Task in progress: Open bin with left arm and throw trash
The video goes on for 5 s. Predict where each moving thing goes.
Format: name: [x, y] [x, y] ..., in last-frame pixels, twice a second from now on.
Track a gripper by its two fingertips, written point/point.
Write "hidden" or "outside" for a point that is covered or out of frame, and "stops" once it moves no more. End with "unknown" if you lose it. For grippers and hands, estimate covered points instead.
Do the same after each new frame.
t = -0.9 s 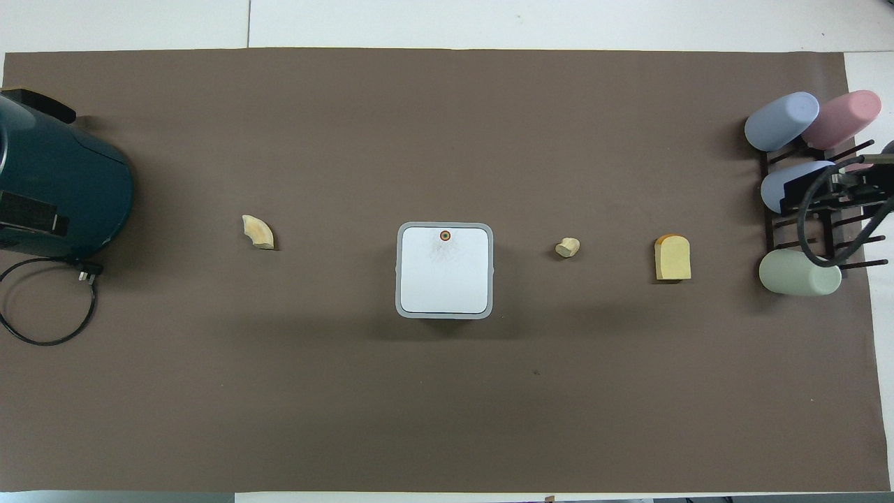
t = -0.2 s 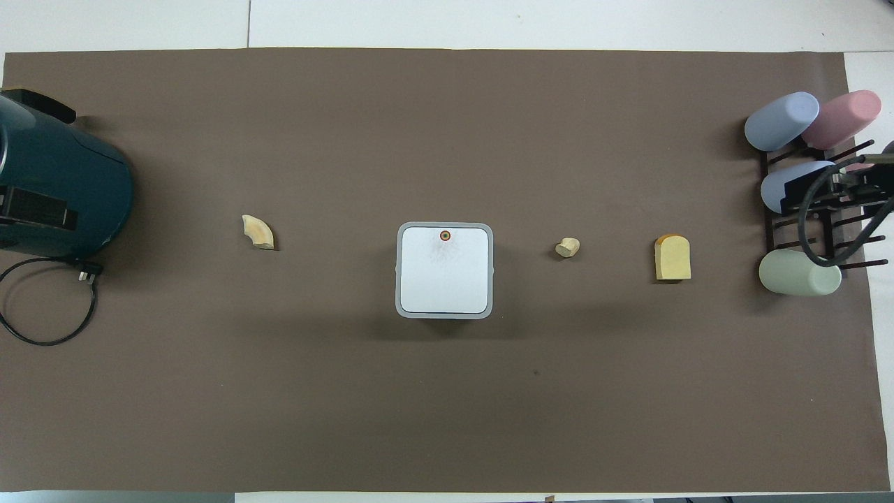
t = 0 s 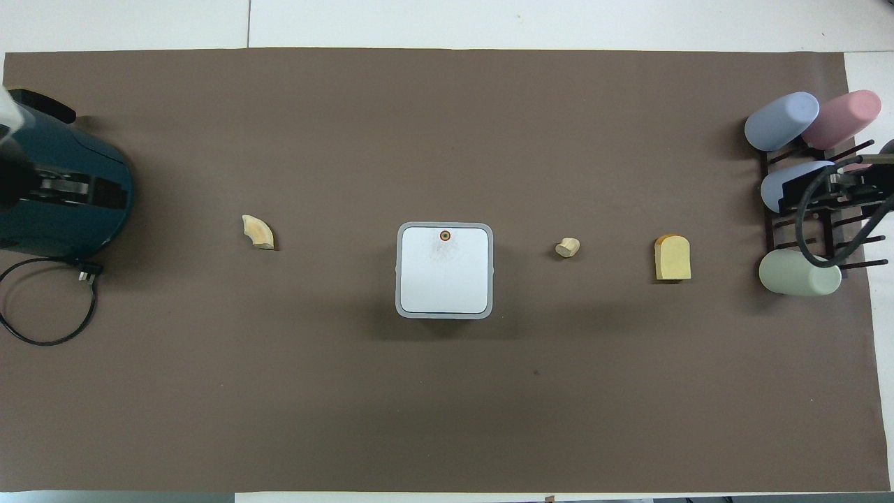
white bin lid: [444, 270] [444, 270] [444, 270] [444, 270] [444, 278] [443, 305] stops
yellow bread slice: [673, 258] [673, 258] [673, 258] [673, 258] [673, 258] [670, 257] hidden [472, 263] [458, 269] [458, 275] [467, 274]
robot's left gripper: [113, 199]/[60, 192] [319, 210]/[318, 210] [418, 225]/[417, 225] [433, 233]/[433, 233] [424, 245]/[424, 245] [331, 264]/[329, 264] [225, 249]/[179, 248] [155, 234]/[86, 234] [177, 197]/[114, 199] [255, 206]/[203, 211] [263, 232]/[243, 234]
robot's right gripper: [863, 208]/[785, 208] [810, 200]/[740, 201] [689, 248]/[637, 251] [707, 261]/[656, 262] [693, 260]/[646, 263] [674, 261]/[660, 262] [634, 232]/[629, 233] [501, 247]/[496, 246] [448, 268]/[441, 265] [469, 275]/[426, 254] [506, 246]/[451, 226]

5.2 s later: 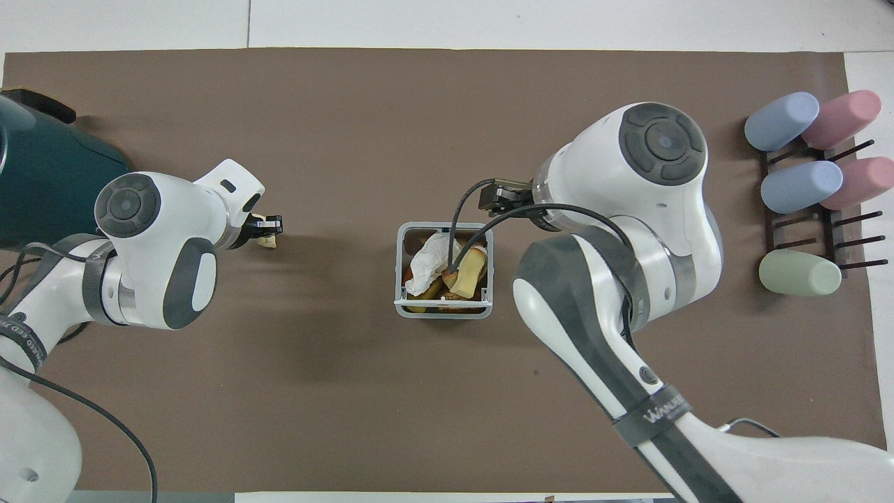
curved bread wedge: [261, 232] [319, 213] [444, 255] [438, 245] stops
small bread chunk: hidden [567, 247] [567, 247] [567, 247] [571, 250] hidden [485, 233] [437, 246] [434, 259] [437, 284] [437, 284]
robot's left gripper: [263, 230]/[257, 231] [318, 208]/[314, 208] [437, 249]/[430, 249] [444, 257]/[400, 261] [332, 242]/[268, 248] [159, 223]/[93, 227] [72, 228]/outside [80, 226]/[5, 227] [84, 228]/[9, 230] [84, 229]/[6, 230] [65, 229]/outside
robot's right gripper: [550, 225]/[494, 212] [582, 235]/[532, 227] [597, 243]/[549, 233] [591, 250]/[549, 242] [578, 252]/[560, 248] [566, 233]/[561, 233] [466, 236]/[462, 234] [450, 247]/[437, 241] [470, 259]/[420, 234] [501, 251]/[445, 232] [638, 221]/[571, 213]

